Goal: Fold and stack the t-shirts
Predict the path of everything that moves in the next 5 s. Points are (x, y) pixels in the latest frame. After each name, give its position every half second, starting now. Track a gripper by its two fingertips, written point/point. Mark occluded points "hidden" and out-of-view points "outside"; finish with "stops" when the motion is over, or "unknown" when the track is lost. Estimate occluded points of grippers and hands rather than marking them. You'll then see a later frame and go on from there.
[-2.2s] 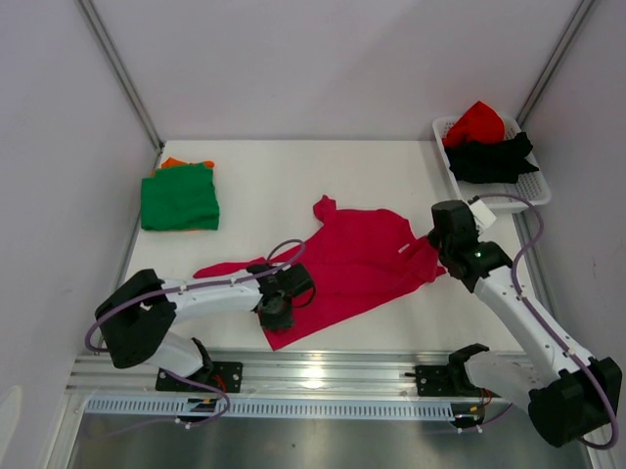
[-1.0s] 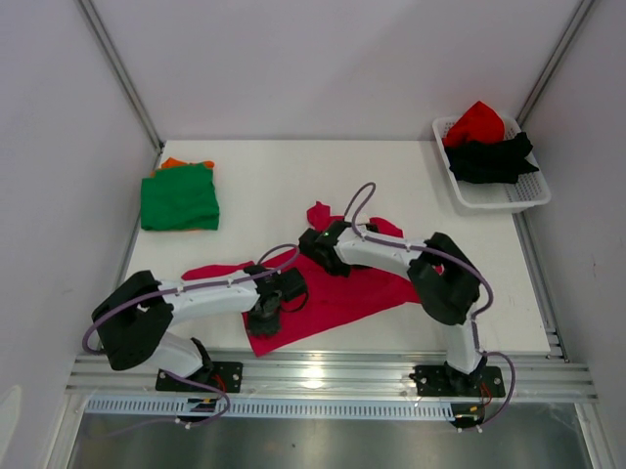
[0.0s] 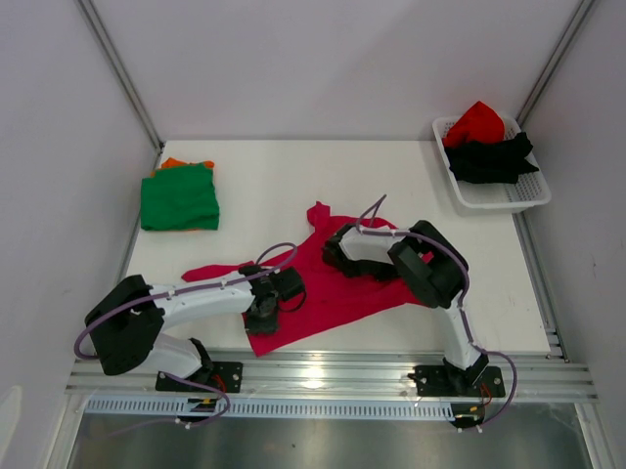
robot's right gripper: (404, 272)/(417, 269) (392, 267)/(405, 265) (393, 270)/(404, 267) (394, 275)/(404, 272) (391, 278)/(400, 274) (402, 270)/(403, 270) (407, 260)/(407, 260) (424, 252)/(424, 252) (425, 263)/(425, 263) (415, 259)/(415, 259) (504, 270)/(504, 270)

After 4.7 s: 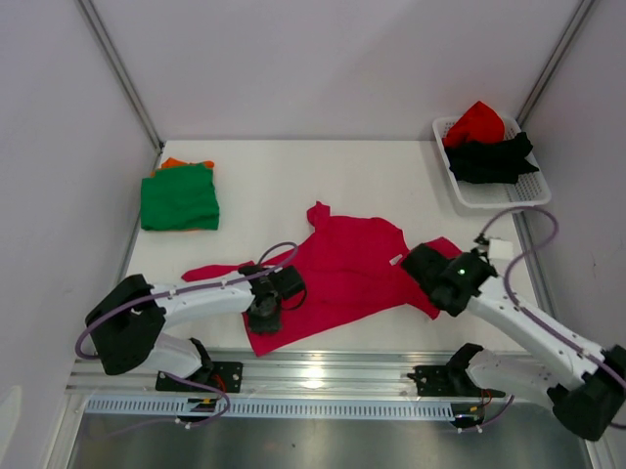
crimson t-shirt: (338, 277) (344, 278) (349, 280) stops
robot's left gripper: (262, 332)/(269, 332) (265, 332)/(271, 333) (269, 329)/(275, 329) (269, 329)/(276, 330) (273, 306)/(287, 307) (267, 262)/(293, 262) (263, 266)/(289, 266) (261, 270)/(287, 270) (259, 269)/(285, 269) (260, 272)/(286, 272) (264, 274)/(289, 275)
robot's right gripper: (464, 261)/(464, 261) (510, 274)/(510, 274) (501, 283)/(501, 283) (486, 255)/(490, 266) (402, 221)/(412, 225) (347, 204)/(357, 205) (307, 209)/(316, 208) (321, 203)/(331, 202) (325, 210)/(335, 208) (324, 211)/(333, 210) (318, 211)/(328, 210)

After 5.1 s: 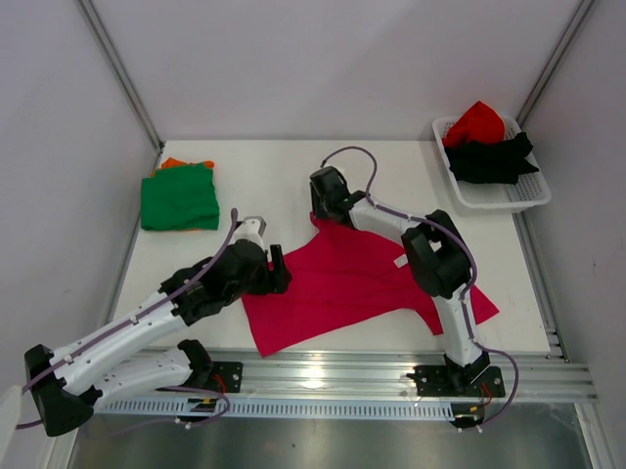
crimson t-shirt: (352, 280) (352, 280) (352, 280) (352, 276) (353, 264) (356, 247) stops
robot's left gripper: (264, 275)/(289, 275) (262, 274)/(288, 274) (263, 275)/(288, 275) (268, 280)/(292, 280) (271, 283)/(295, 283) (272, 285)/(296, 284) (272, 287)/(296, 286) (272, 289)/(296, 289) (275, 241)/(299, 237) (272, 229)/(293, 223) (279, 230)/(298, 222)
robot's right gripper: (318, 210)/(328, 209) (320, 215)/(331, 213) (328, 215)/(328, 215) (330, 187)/(330, 187) (345, 155)/(345, 155) (386, 119)/(386, 119) (382, 115)/(384, 116) (362, 149)/(387, 150) (355, 175)/(383, 179) (388, 185)/(418, 193) (401, 183)/(432, 193)

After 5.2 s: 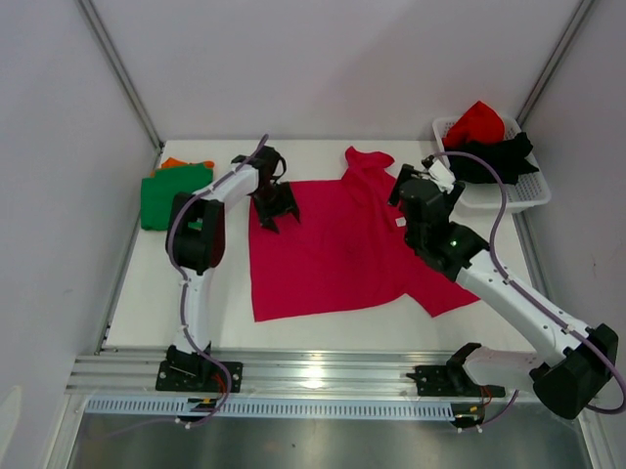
crimson t-shirt: (354, 245) (354, 245) (349, 248) (349, 248) (349, 248) (348, 250) (347, 251) stops
robot's left gripper: (280, 232)/(299, 223) (279, 234)/(297, 224) (263, 244)/(280, 236) (234, 246)/(250, 235) (281, 237)/(299, 231) (277, 259)/(295, 256) (271, 262)/(289, 260) (254, 271)/(272, 269) (238, 274)/(256, 270) (254, 269)/(272, 264) (205, 233)/(224, 218)
robot's right gripper: (404, 184)/(434, 194) (408, 183)/(439, 193) (418, 180)/(449, 192) (420, 182)/(451, 193) (414, 183)/(444, 194) (412, 183)/(442, 194) (413, 182)/(444, 194) (414, 182)/(444, 194) (410, 182)/(441, 193) (366, 207)/(394, 213) (300, 276)/(323, 273)

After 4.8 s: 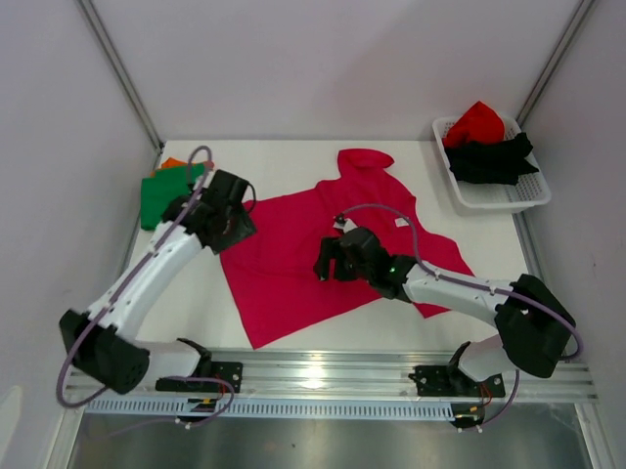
robot's left gripper: (228, 244)/(248, 233) (198, 237)/(217, 221) (185, 237)/(205, 219) (177, 236)/(196, 217) (170, 234)/(190, 214) (168, 235)/(189, 214) (168, 236)/(189, 215) (175, 232)/(196, 212) (180, 228)/(202, 209) (189, 228)/(211, 210) (192, 226)/(214, 208)
robot's right gripper: (315, 267)/(340, 265) (274, 303)/(296, 297) (268, 306)/(290, 301) (269, 309)/(291, 302) (259, 314)/(280, 308) (236, 305)/(257, 299) (239, 285)/(259, 280) (298, 259)/(323, 258) (344, 279)/(369, 288) (385, 293)/(407, 312) (389, 287)/(413, 304)

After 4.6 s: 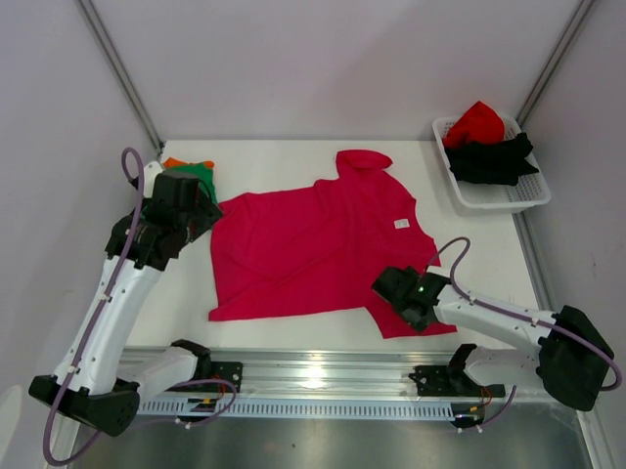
robot's right gripper: (392, 297)/(413, 317) (387, 281)/(410, 296) (399, 293)/(420, 311) (413, 300)/(426, 326) (412, 303)/(428, 328) (385, 249)/(411, 263) (388, 232)/(412, 246) (376, 234)/(399, 246) (381, 238)/(403, 250) (389, 244)/(410, 260) (393, 250)/(413, 268)

